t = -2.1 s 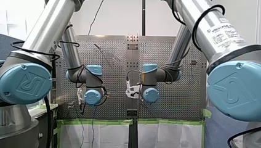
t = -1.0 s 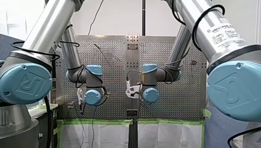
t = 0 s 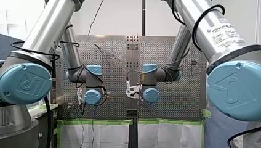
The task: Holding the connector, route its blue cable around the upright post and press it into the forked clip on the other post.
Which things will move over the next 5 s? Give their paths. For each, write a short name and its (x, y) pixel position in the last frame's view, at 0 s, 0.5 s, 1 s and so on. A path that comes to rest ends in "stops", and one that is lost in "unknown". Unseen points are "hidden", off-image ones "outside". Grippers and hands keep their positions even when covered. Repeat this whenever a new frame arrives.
blue cable with connector: (93, 119) (93, 119) (93, 119) (93, 119) (93, 119) (93, 120) (92, 120) (91, 120) (91, 121) (92, 116) (91, 112)
robot's left gripper: (103, 90) (103, 90) (103, 90) (103, 90) (103, 90) (103, 94) (102, 95) (102, 95) (102, 95) (104, 85) (97, 78)
robot's right gripper: (140, 87) (140, 87) (140, 87) (140, 87) (140, 87) (140, 87) (140, 87) (139, 91) (142, 99) (140, 94) (138, 85)

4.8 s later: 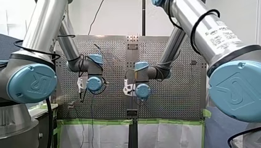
blue cable with connector: (92, 114) (88, 108) (86, 103) (86, 96) (85, 93) (83, 92) (83, 93) (88, 94) (87, 96) (89, 98) (92, 101)
robot's left gripper: (100, 81) (95, 75) (92, 64) (89, 51) (88, 40) (84, 36) (82, 40) (85, 45) (87, 50) (90, 56) (92, 59)
robot's right gripper: (139, 88) (136, 76) (133, 57) (132, 38) (132, 41) (129, 43) (128, 40) (127, 44) (127, 47) (127, 54) (126, 65)

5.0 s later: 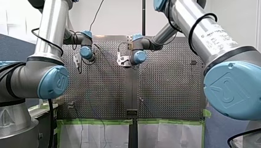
blue cable with connector: (92, 101) (97, 99) (98, 100) (100, 100) (103, 96) (106, 93) (108, 94) (110, 95) (108, 95) (106, 95) (109, 94)
robot's right gripper: (126, 65) (126, 70) (127, 80) (129, 92) (133, 105) (138, 117) (147, 131) (154, 141) (154, 133) (157, 122) (163, 114)

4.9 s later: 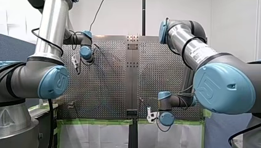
robot's left gripper: (90, 60) (89, 60) (88, 61) (87, 61) (83, 61) (84, 48) (84, 31) (90, 26) (92, 32) (88, 32) (86, 33)
robot's right gripper: (162, 115) (165, 108) (170, 109) (169, 109) (165, 109) (165, 108) stops

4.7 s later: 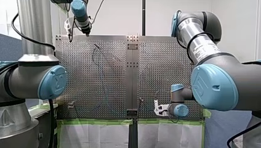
robot's left gripper: (87, 33) (86, 33) (90, 34) (100, 41) (107, 50) (114, 53) (110, 51) (105, 61) (102, 61) (99, 60) (99, 61)

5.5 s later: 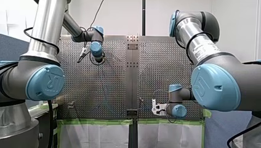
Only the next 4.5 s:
robot's left gripper: (100, 60) (99, 59) (97, 59) (97, 59) (98, 59) (95, 58) (97, 63) (95, 66) (98, 76) (97, 83)

